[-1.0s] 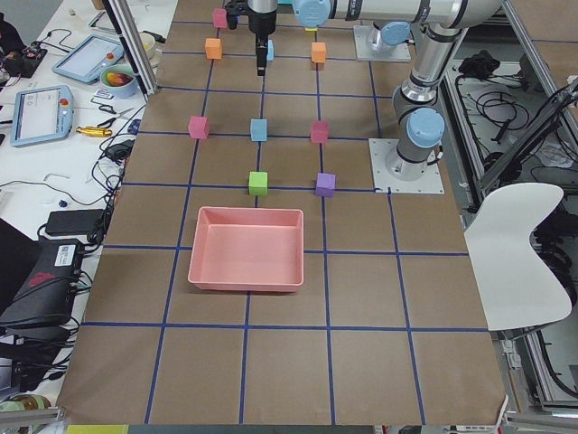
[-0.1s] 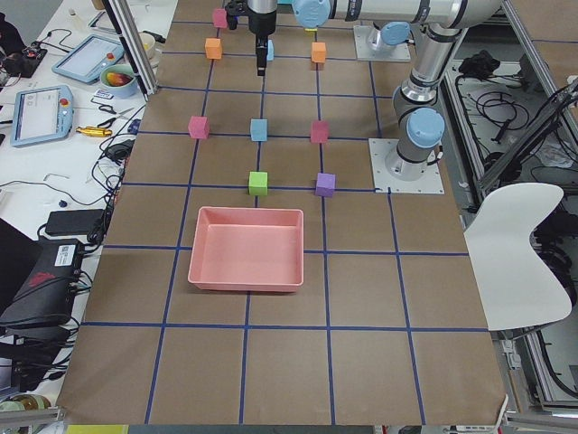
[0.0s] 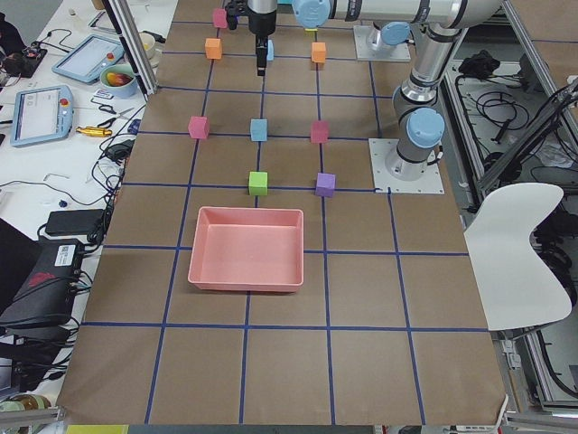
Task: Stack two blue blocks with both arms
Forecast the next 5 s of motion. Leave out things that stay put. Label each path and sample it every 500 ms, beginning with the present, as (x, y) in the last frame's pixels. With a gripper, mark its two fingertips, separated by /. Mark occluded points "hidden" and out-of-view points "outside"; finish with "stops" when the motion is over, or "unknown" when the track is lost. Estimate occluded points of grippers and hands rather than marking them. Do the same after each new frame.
light blue block: (266, 51) (266, 51) (266, 51) (266, 51) (266, 51) (266, 51) (259, 59) (250, 70) (242, 79) hidden hidden
right gripper: (261, 75)/(261, 65) (259, 88)/(259, 77) (258, 100)/(258, 89) (257, 112)/(257, 101) (257, 122)/(257, 110) (258, 132)/(258, 119) (258, 136)/(258, 123) (258, 137)/(258, 125) (257, 137)/(257, 126) (254, 133)/(254, 123) (250, 127)/(250, 117)
left gripper: outside outside outside (265, 34)/(265, 26) (265, 43)/(265, 35) (265, 52)/(265, 44) (258, 62)/(258, 54) (249, 74)/(249, 65) (242, 83)/(242, 75) (246, 88)/(246, 79) (249, 88)/(249, 79)

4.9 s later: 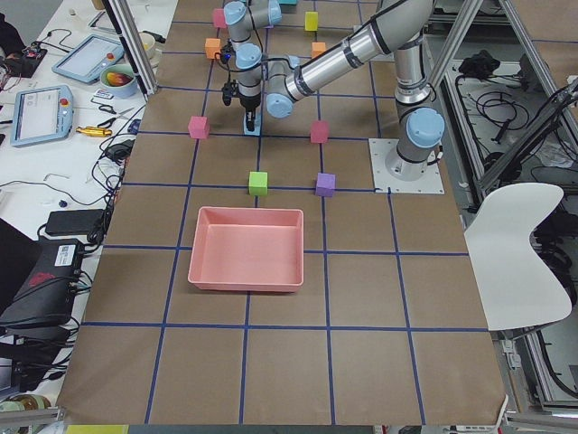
light blue block: (252, 125) (249, 114) (246, 103) (244, 92) (247, 85) (249, 77) stops
right gripper: (251, 130)/(251, 120) (248, 119)/(248, 110) (245, 108)/(245, 99) (243, 98)/(243, 89) (246, 90)/(246, 81) (248, 83)/(248, 74) (248, 82)/(248, 72) (248, 82)/(248, 71) (248, 79)/(248, 68) (253, 76)/(253, 66) (258, 73)/(258, 63)
left gripper: (248, 91)/(248, 82) (251, 80)/(251, 71) (254, 69)/(254, 60) (256, 57)/(256, 48) (259, 46)/(259, 38) (262, 36)/(262, 27) outside outside outside outside outside

